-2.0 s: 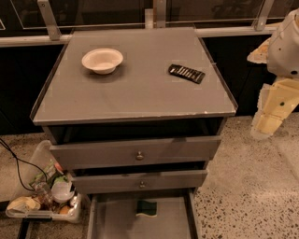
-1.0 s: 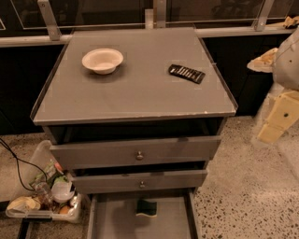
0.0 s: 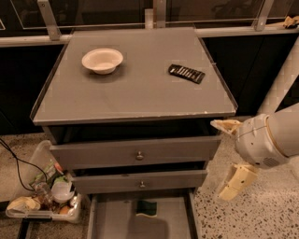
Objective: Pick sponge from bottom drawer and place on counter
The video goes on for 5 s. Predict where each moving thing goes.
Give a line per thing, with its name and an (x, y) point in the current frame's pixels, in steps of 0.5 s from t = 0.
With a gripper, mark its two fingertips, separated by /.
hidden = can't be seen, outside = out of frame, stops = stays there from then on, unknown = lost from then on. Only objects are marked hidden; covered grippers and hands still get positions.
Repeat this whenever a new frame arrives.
robot gripper: (211, 123)/(220, 199) (202, 135)/(207, 209) (193, 148)/(195, 220) (185, 162)/(184, 232) (183, 174)/(178, 237) (183, 174)/(177, 237) (184, 176)/(174, 233) (181, 181)/(174, 235) (178, 186)/(172, 237) (176, 189)/(170, 237) (175, 191)/(167, 237)

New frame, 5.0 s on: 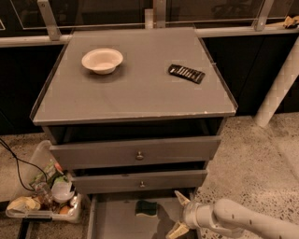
robot gripper: (175, 191)/(167, 237) (172, 195)/(163, 237) (170, 195)/(161, 237) (167, 195)/(160, 236) (164, 194)/(158, 234) (159, 193)/(155, 233) (154, 193)/(150, 232) (152, 194)/(148, 230) (152, 194)/(148, 224) (150, 199)/(147, 219) (149, 202)/(147, 219)

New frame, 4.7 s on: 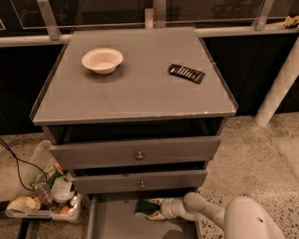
green and yellow sponge: (146, 208) (146, 211) (147, 213) (153, 221) (159, 227) (167, 225) (173, 219) (177, 213) (179, 207) (181, 201) (184, 193)
robot gripper: (149, 201)/(147, 218) (149, 203)/(147, 220) (150, 205)/(148, 222) (156, 212)/(154, 230) (163, 218)/(161, 237) (171, 216)/(169, 236) (178, 210)/(176, 232) (182, 204)/(180, 227) (183, 197)/(182, 220) (185, 191)/(183, 214) (188, 182)/(187, 207)

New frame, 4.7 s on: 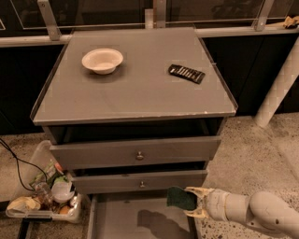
green and yellow sponge: (182, 199) (186, 190) (189, 181) (195, 169) (204, 154) (203, 138) (184, 118) (165, 99) (156, 87) (154, 81) (157, 79)
robot gripper: (185, 189)/(184, 212) (189, 179)/(188, 204) (193, 170)/(192, 196) (199, 157)/(198, 184) (208, 142)/(208, 171) (207, 126)/(208, 157) (187, 106)/(189, 136) (168, 85)/(171, 114) (160, 74)/(161, 102) (160, 70)/(157, 97) (164, 70)/(158, 95)

